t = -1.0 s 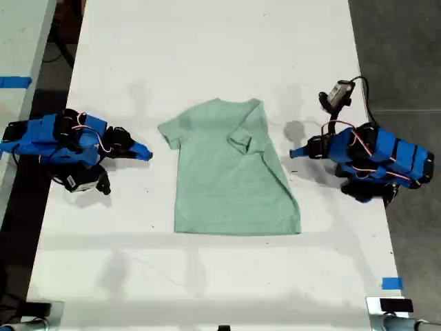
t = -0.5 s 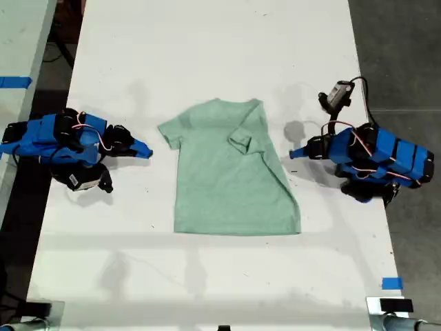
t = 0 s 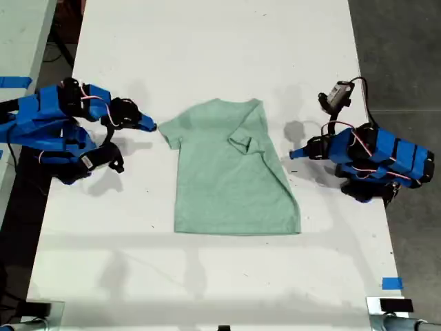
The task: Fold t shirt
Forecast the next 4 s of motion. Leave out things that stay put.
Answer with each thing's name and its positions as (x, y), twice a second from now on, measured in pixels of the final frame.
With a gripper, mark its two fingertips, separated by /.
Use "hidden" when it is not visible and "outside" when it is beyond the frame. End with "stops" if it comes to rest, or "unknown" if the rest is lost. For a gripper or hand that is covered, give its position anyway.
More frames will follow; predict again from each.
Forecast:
mint green t-shirt: (229, 171) (229, 171) (228, 170) (215, 168) (223, 172) stops
robot's left gripper: (161, 127)/(161, 127) (165, 119)/(155, 118) (171, 132)/(168, 132) (164, 111)/(164, 111) (216, 120)/(216, 120) (207, 102)/(195, 101) (153, 141)/(153, 141) (153, 146)/(153, 146) (153, 148)/(153, 148)

